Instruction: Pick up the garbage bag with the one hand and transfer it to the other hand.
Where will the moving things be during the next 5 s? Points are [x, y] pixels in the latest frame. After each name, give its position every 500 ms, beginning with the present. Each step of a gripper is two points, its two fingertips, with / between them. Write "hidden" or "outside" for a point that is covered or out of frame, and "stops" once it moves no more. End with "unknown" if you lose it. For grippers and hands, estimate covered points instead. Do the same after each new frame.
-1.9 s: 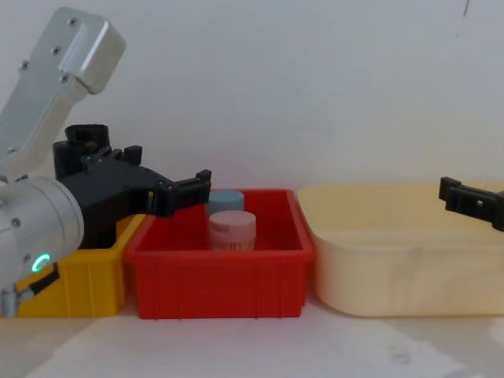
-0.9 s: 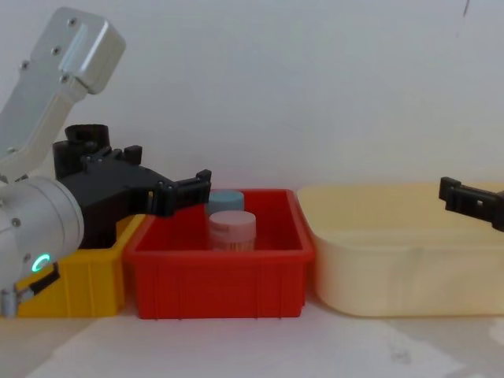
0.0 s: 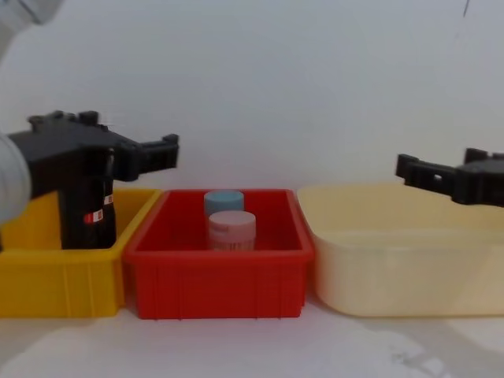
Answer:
robot's left gripper: [103, 119]/[178, 144] [1, 96]/[86, 118] outside/[70, 132] [17, 138]/[80, 147] [32, 150]/[92, 158] [56, 155]/[112, 163] [69, 159]/[123, 169] [73, 160]/[128, 171] stops
robot's right gripper: [401, 163]/[465, 154] [302, 136]/[359, 130] [213, 133]/[267, 125] [191, 140]/[243, 128] [192, 154]/[242, 141] [196, 170]/[245, 156] [200, 184]/[249, 169] [201, 206]/[248, 188] [199, 224]/[244, 204] [198, 230]/[242, 210] [199, 231]/[241, 212]

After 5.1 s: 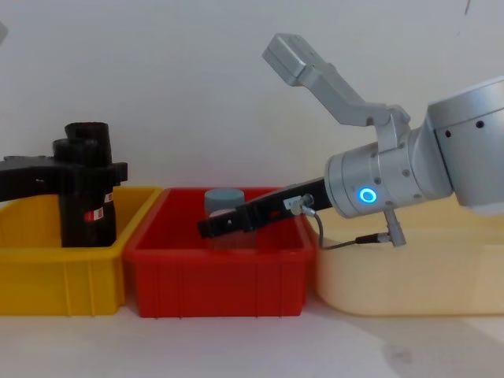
black garbage bag roll: [83, 217] [84, 217] [86, 217] [87, 217] [88, 214] [103, 150] [166, 113] [240, 87] [315, 61] [346, 60] [378, 58]
pink-lidded toothpick jar: [232, 252] [232, 252] [231, 252] [231, 252] [231, 250] [229, 196] [292, 160] [372, 133] [452, 105] [464, 158] [475, 210]
robot's left gripper: [78, 161]/[127, 171] [89, 163]/[116, 168] [91, 164]/[113, 168] [92, 164]/[111, 168] [92, 164]/[111, 167] [101, 102]/[121, 104] [137, 18]/[156, 19] [217, 17]/[234, 15] [312, 16]/[329, 13] [371, 9]/[388, 4] [386, 6]/[403, 1]
robot's right gripper: [201, 231]/[240, 213] [205, 229]/[235, 215] [206, 229]/[235, 215] [206, 229]/[235, 215] [206, 229]/[235, 215] [203, 176]/[232, 164] [248, 77]/[279, 66] [332, 50]/[364, 38] [427, 77]/[463, 64] [470, 116]/outside [473, 130]/outside

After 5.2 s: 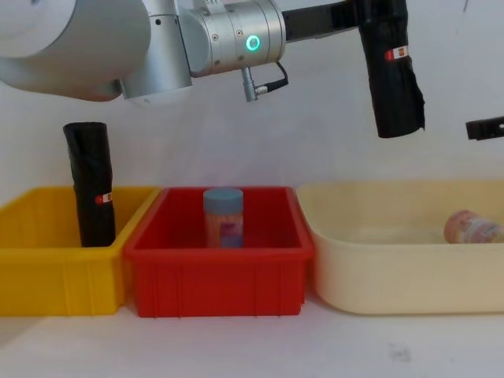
black garbage bag roll: [391, 57] [393, 57] [394, 57] [394, 57] [393, 57] [387, 58] [381, 58] [391, 57] [450, 74] [483, 126] [492, 155]
robot's left gripper: [388, 6]/[405, 1] [391, 5]/[408, 0] [391, 5]/[408, 0] [392, 5]/outside [392, 5]/[409, 0] [392, 5]/[409, 0] [391, 5]/outside [382, 8]/outside [378, 10]/outside stops
robot's right gripper: [470, 129]/outside [427, 105]/[479, 87] [378, 83]/[428, 67] [364, 86]/[413, 69] [351, 85]/[393, 70] [353, 83]/[381, 73] [351, 82]/[379, 72] [361, 79]/[390, 70] [418, 83]/[448, 74] [457, 95]/[502, 81] [467, 99]/outside

